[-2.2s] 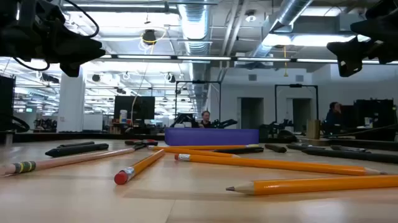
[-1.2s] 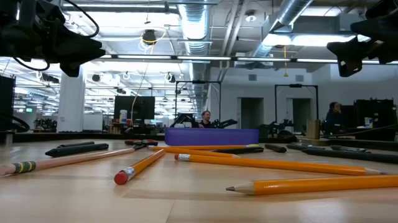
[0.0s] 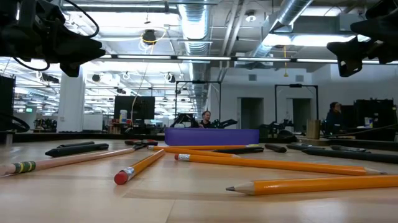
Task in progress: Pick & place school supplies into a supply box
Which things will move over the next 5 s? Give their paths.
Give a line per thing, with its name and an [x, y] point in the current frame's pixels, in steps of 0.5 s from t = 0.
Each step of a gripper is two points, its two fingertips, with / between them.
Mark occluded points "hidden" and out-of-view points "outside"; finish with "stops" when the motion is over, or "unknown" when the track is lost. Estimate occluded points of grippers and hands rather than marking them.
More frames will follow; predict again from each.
robot's left gripper: [105, 54]/[102, 48] [105, 49]/[102, 43] [106, 54]/[103, 49] [108, 54]/[107, 48] [129, 66]/[129, 64] [138, 80]/[139, 81] [132, 108]/[130, 111] [147, 111]/[142, 114] [151, 112]/[148, 115] [142, 131]/[138, 132] [134, 132]/[131, 134]
robot's right gripper: [351, 29]/[328, 46] [351, 4]/[328, 25] [323, 31]/[314, 45] [306, 80]/[309, 86] [296, 94]/[301, 97] [296, 94]/[301, 97] [296, 95]/[301, 98] [297, 95]/[301, 99] [298, 97]/[301, 101] stops

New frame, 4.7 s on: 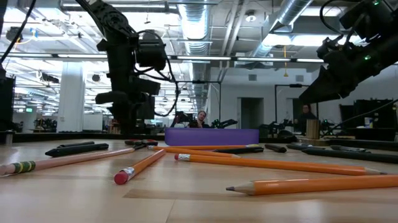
scissors with black and red handles: [141, 144] [141, 144] [141, 144] [141, 144] [141, 144] [140, 144] [140, 144] [139, 144] [139, 144] [144, 145] [132, 143]
robot's left gripper: [132, 132]/[129, 134] [135, 133]/[132, 134] [136, 132]/[134, 134] [136, 132]/[134, 134] [138, 131]/[136, 133] [137, 132]/[135, 134] [137, 135]/[135, 138] [133, 147]/[130, 150] [131, 149]/[129, 150] [130, 147]/[129, 148] [122, 141]/[121, 141]

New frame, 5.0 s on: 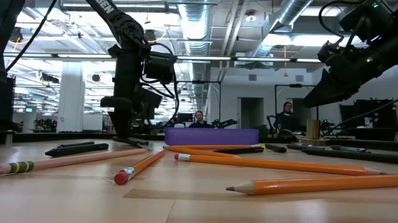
scissors with black and red handles: [132, 143] [126, 125] [180, 94] [206, 104] [213, 115] [213, 116] [214, 123] [215, 125] stops
robot's left gripper: [122, 141]/[121, 141] [130, 121]/[130, 121] [162, 98]/[162, 98] [184, 108]/[185, 108] [184, 121]/[185, 121] [183, 120]/[184, 121] [182, 128]/[183, 129] stops

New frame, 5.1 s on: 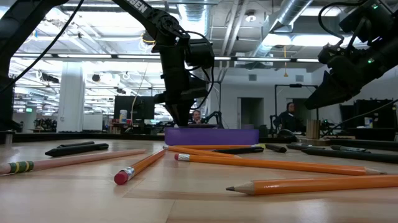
robot's left gripper: [183, 128]/[184, 128] [181, 128]/[187, 128] [198, 92]/[202, 91] [165, 32]/[166, 26] [87, 87]/[95, 85] [76, 108]/[89, 106] [77, 116]/[91, 114] [80, 133]/[92, 133] [71, 140]/[85, 139] [77, 139]/[91, 139] [69, 152]/[83, 154]

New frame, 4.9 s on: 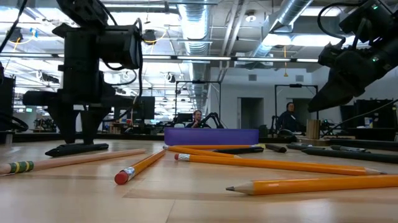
black pen: [76, 145] [74, 145] [72, 146] [94, 130] [121, 110] [174, 89] [203, 109] hidden hidden hidden hidden
robot's left gripper: [71, 148]/[85, 149] [73, 153]/[83, 154] [81, 153]/[83, 153] [101, 139]/[103, 140] [132, 109]/[133, 109] [182, 81]/[182, 81] [219, 108]/[220, 109] [218, 119]/[217, 120] [204, 117]/[204, 118] [196, 51]/[198, 47] [151, 49]/[158, 47]

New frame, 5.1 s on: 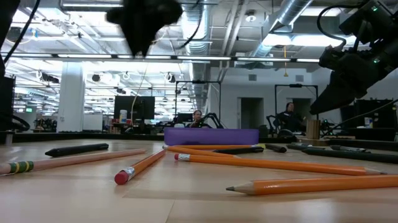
black pen: [77, 149] [77, 149] [77, 149] [77, 149] [77, 149] [76, 149] [73, 149] [121, 116] [175, 79] [200, 109] [208, 122]
robot's left gripper: [133, 61]/[140, 60] [96, 109]/[108, 108] [82, 122]/[96, 121] [76, 143]/[90, 143] [77, 158]/[90, 159] [82, 158]/[86, 159] [90, 152]/[92, 152] [129, 117]/[130, 117] [180, 79]/[180, 79] [207, 115]/[207, 115] [208, 123]/[208, 124]

